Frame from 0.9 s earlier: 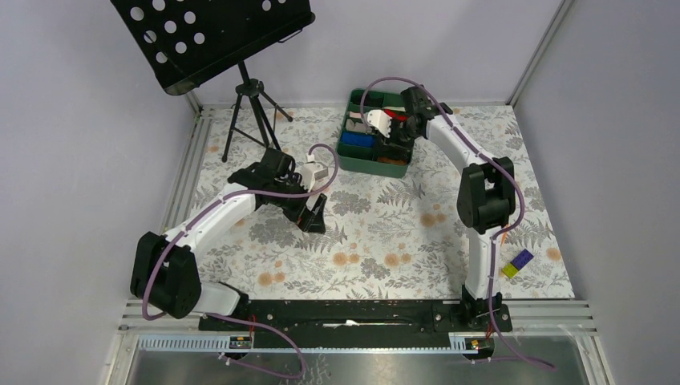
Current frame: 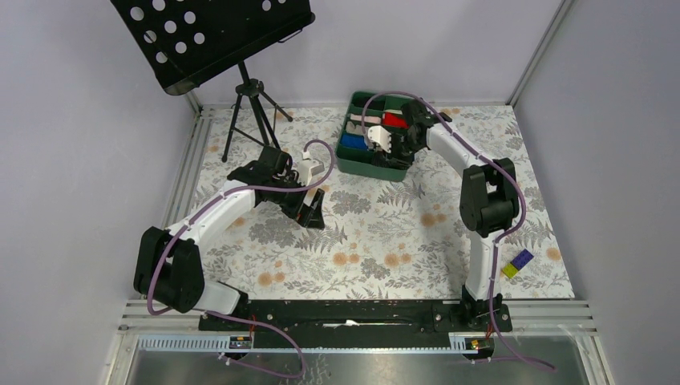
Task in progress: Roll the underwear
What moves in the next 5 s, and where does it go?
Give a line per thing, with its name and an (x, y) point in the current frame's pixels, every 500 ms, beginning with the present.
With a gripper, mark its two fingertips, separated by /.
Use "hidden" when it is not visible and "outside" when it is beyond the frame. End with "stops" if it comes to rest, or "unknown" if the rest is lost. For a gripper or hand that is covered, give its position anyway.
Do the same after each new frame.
rolled black underwear: (391, 161) (390, 161) (389, 162) (387, 161) (381, 158) (358, 162) stops
robot's right gripper: (391, 168)/(391, 164) (389, 172)/(389, 168) (389, 172)/(390, 169) (390, 170)/(392, 167) (383, 156)/(385, 154) (353, 165)/(355, 162) (356, 171)/(359, 169) (351, 170)/(355, 166) (349, 165)/(357, 156) (351, 154)/(354, 151) (358, 170)/(358, 170)

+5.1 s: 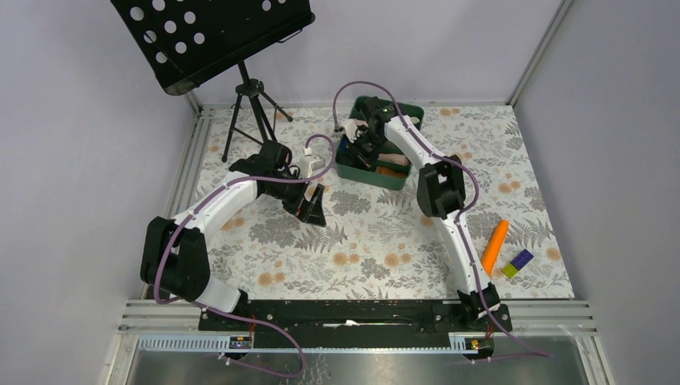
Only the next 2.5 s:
robot's left gripper: (310, 212)/(326, 224) (309, 210)/(325, 222) (308, 200)/(325, 213) (305, 200)/(322, 214) (292, 164)/(316, 179) (282, 153)/(311, 162)
robot's right gripper: (357, 175)/(357, 175) (354, 154)/(355, 153) (351, 158)/(352, 157) (351, 171)/(352, 170) (368, 130)/(381, 114) (413, 139)/(441, 130)

